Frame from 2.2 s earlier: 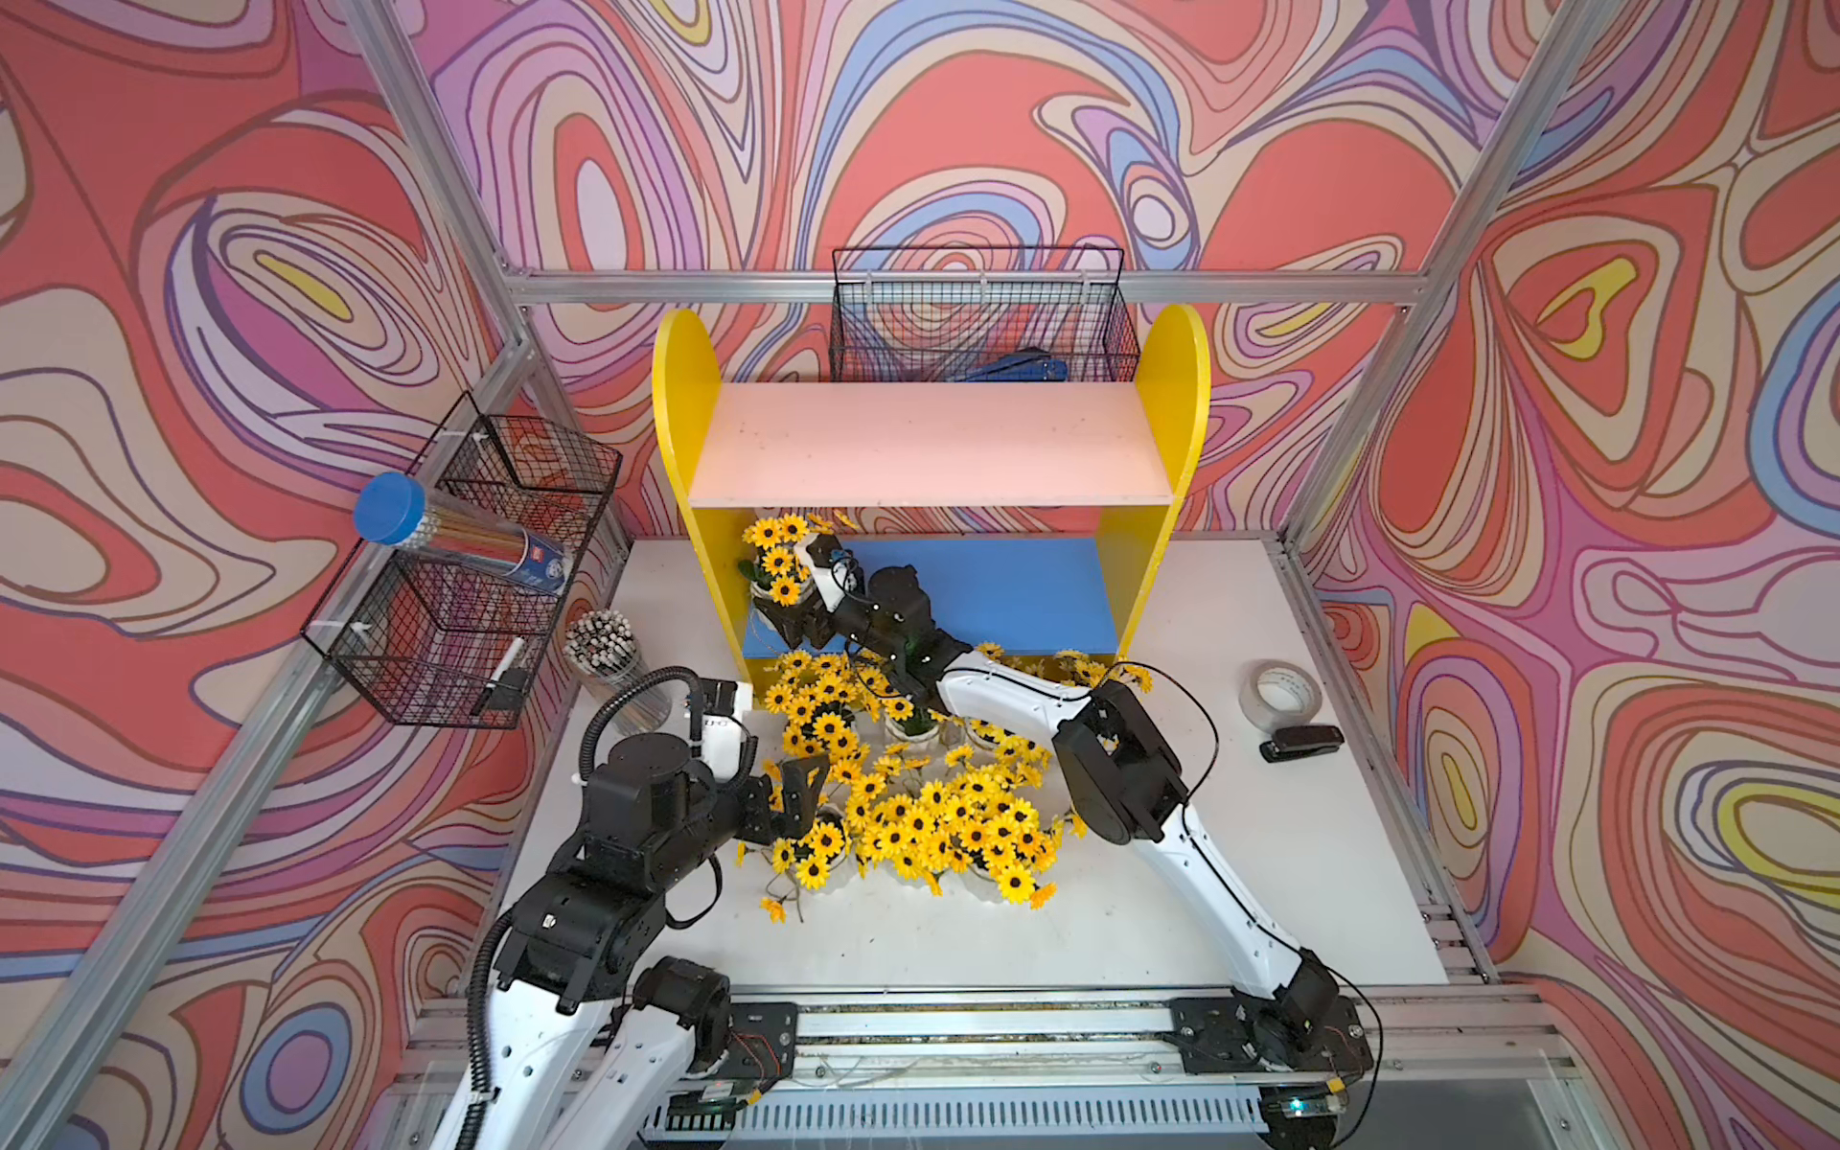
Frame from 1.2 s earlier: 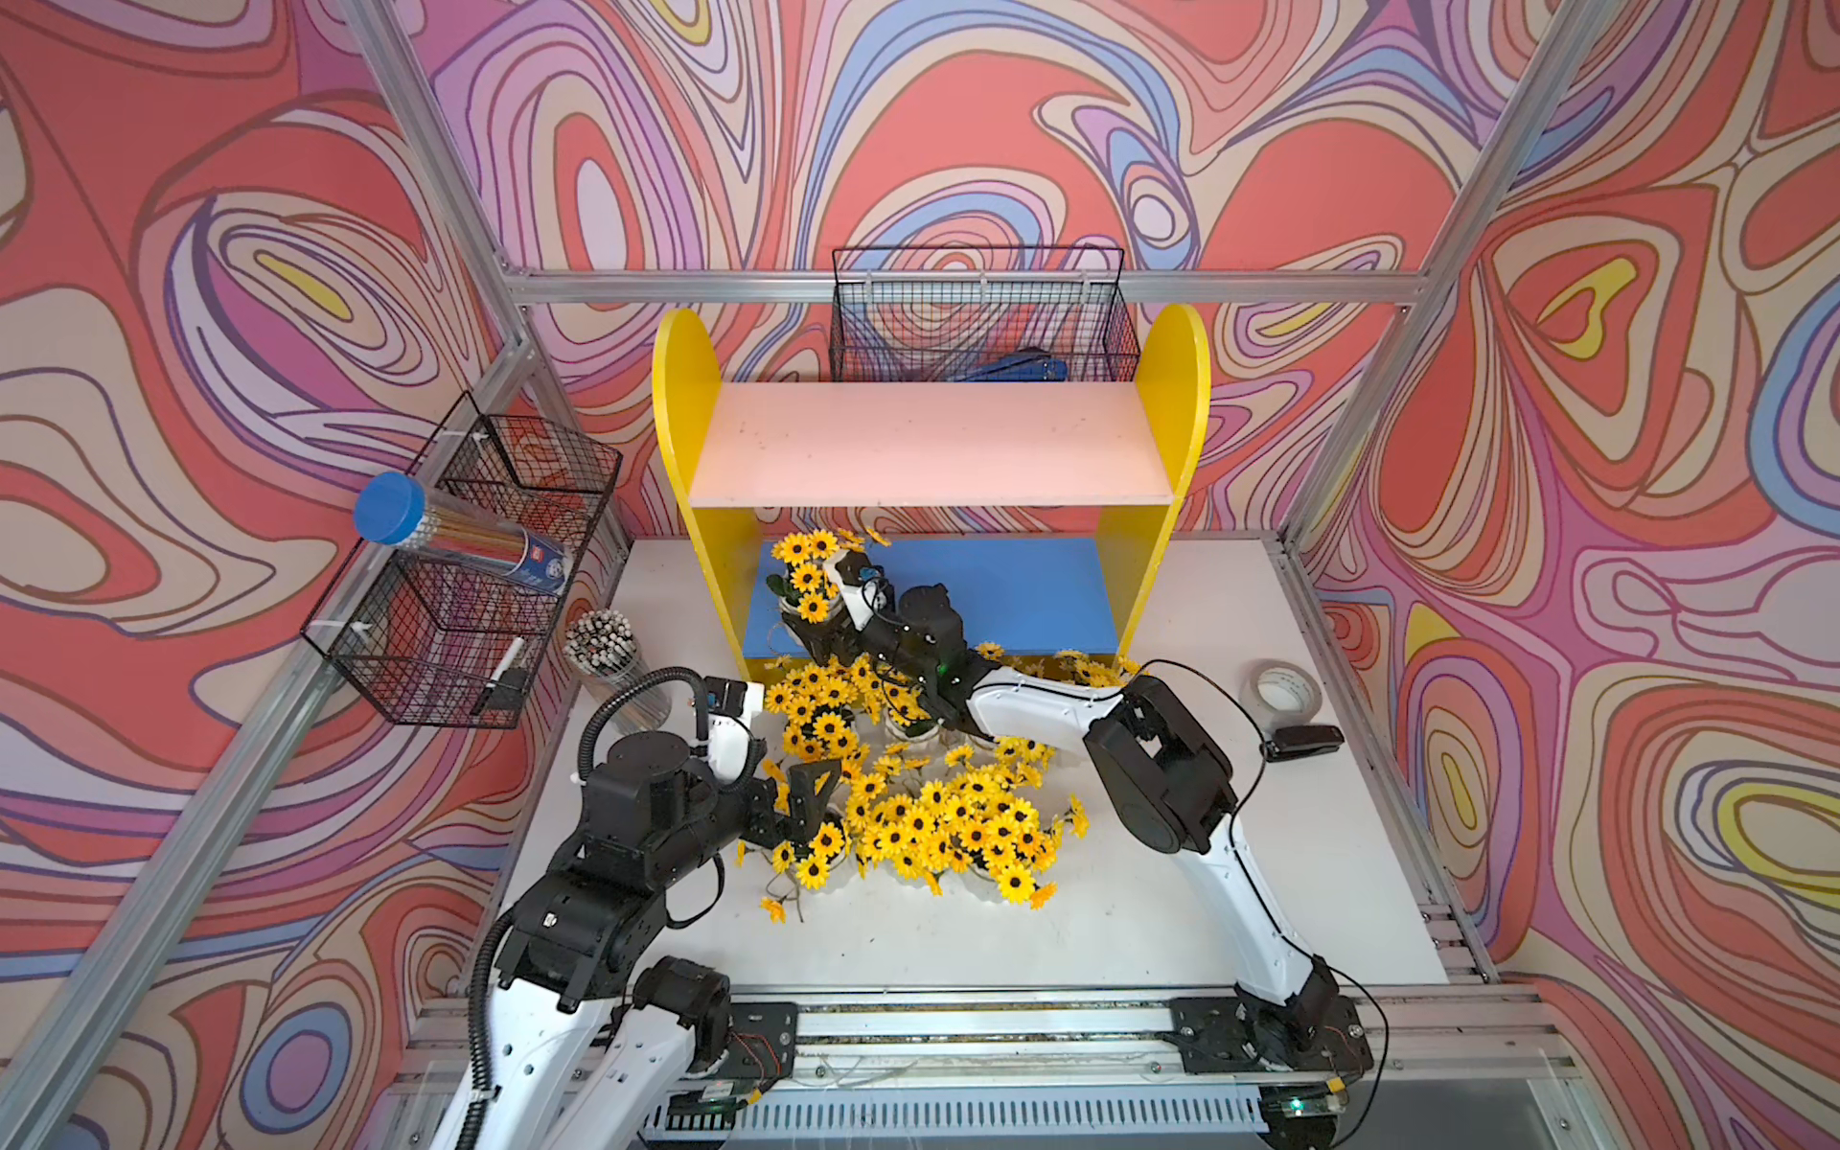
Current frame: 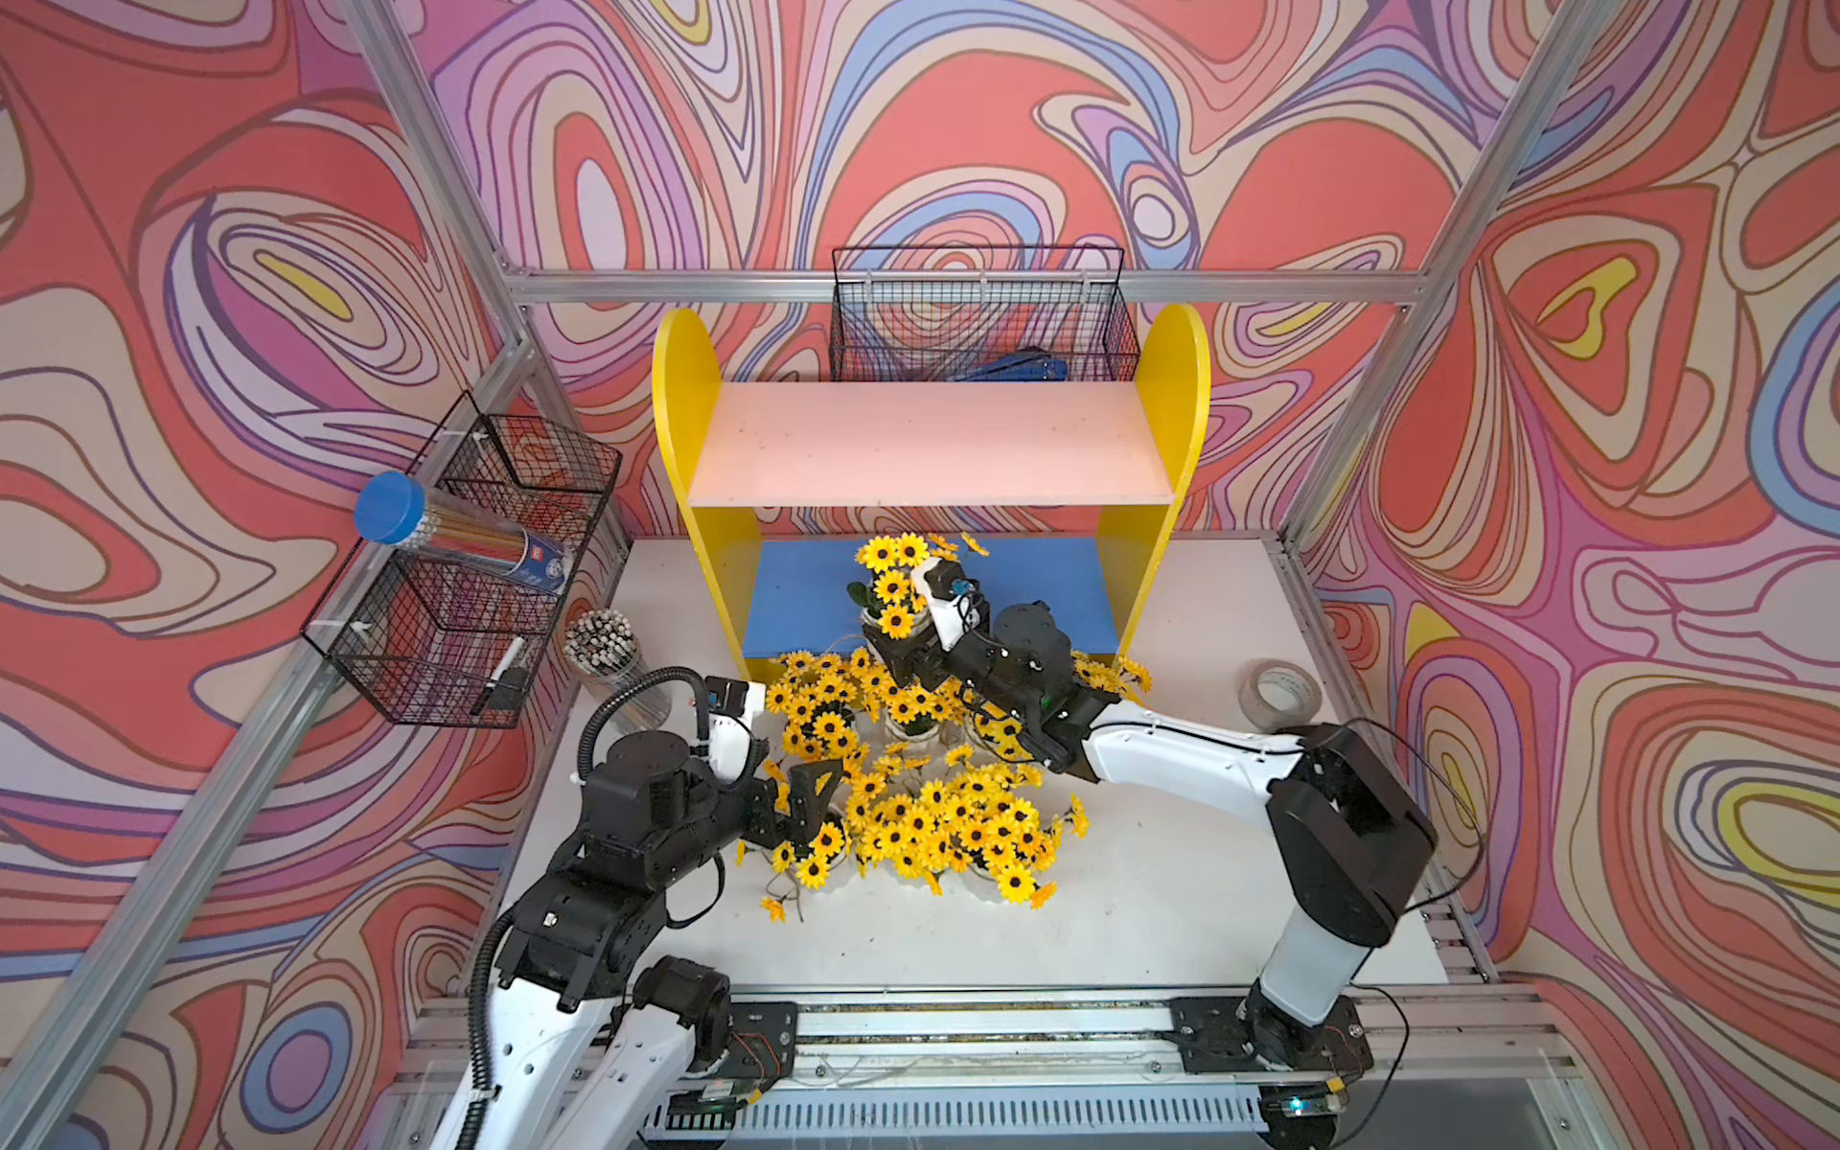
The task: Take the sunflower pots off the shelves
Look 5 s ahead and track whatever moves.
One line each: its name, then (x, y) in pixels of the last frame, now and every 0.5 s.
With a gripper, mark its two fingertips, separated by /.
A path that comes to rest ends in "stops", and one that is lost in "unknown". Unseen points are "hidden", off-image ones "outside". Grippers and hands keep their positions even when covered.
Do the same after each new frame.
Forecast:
sunflower pot: (900, 592) (1009, 650) (1051, 712) (1093, 774) (1105, 810) (1101, 835) (1095, 854) stops
robot's left gripper: (770, 747)/(841, 766) (772, 747)/(843, 768) (776, 746)/(845, 768) (776, 747)/(845, 770) (776, 750)/(845, 774) (773, 749)/(843, 775) (775, 749)/(845, 774) (776, 749)/(846, 773) (779, 750)/(848, 775) (778, 750)/(847, 777) (707, 706)/(794, 714)
robot's right gripper: (866, 626)/(918, 582) (963, 688)/(1023, 643) (1098, 760)/(1164, 749) (1094, 807)/(1159, 808) (1057, 828)/(1123, 824) (1053, 839)/(1125, 843) (1049, 856)/(1125, 848) (1048, 857)/(1124, 848) (1064, 878)/(1145, 877) (1038, 869)/(1125, 847) (1041, 752)/(1143, 720)

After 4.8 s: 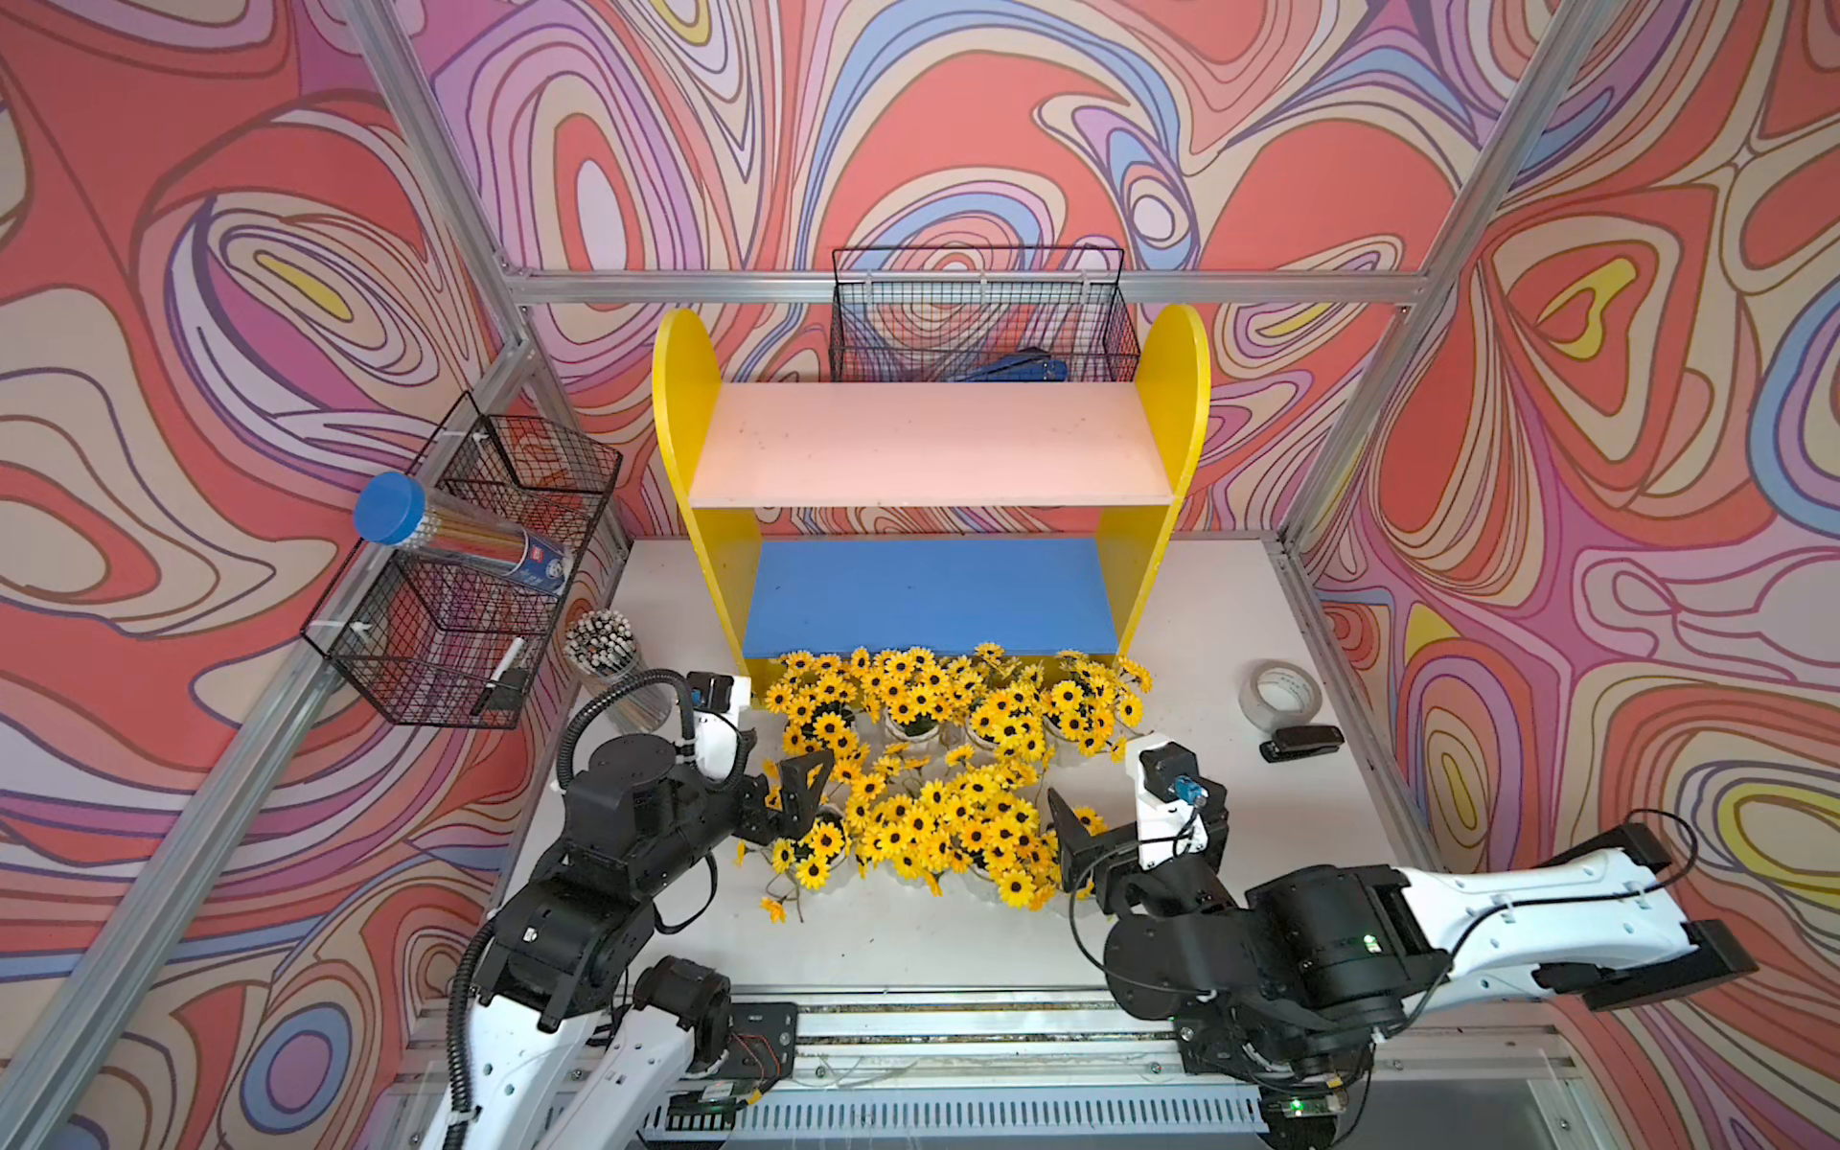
robot's left gripper: (757, 736)/(832, 755) (687, 711)/(775, 703) (671, 705)/(755, 692) (657, 704)/(741, 691) (657, 744)/(735, 729) (668, 722)/(743, 707) (678, 711)/(751, 698) (693, 698)/(764, 690) stops
robot's right gripper: (1053, 793)/(1148, 761) (1124, 629)/(1218, 627) (1193, 636)/(1267, 657) (1178, 649)/(1249, 666) (1164, 662)/(1234, 675) (1159, 670)/(1229, 680) (1156, 678)/(1225, 685) (1151, 686)/(1220, 688) (1145, 683)/(1214, 681) (1148, 664)/(1217, 663) (1155, 664)/(1219, 666)

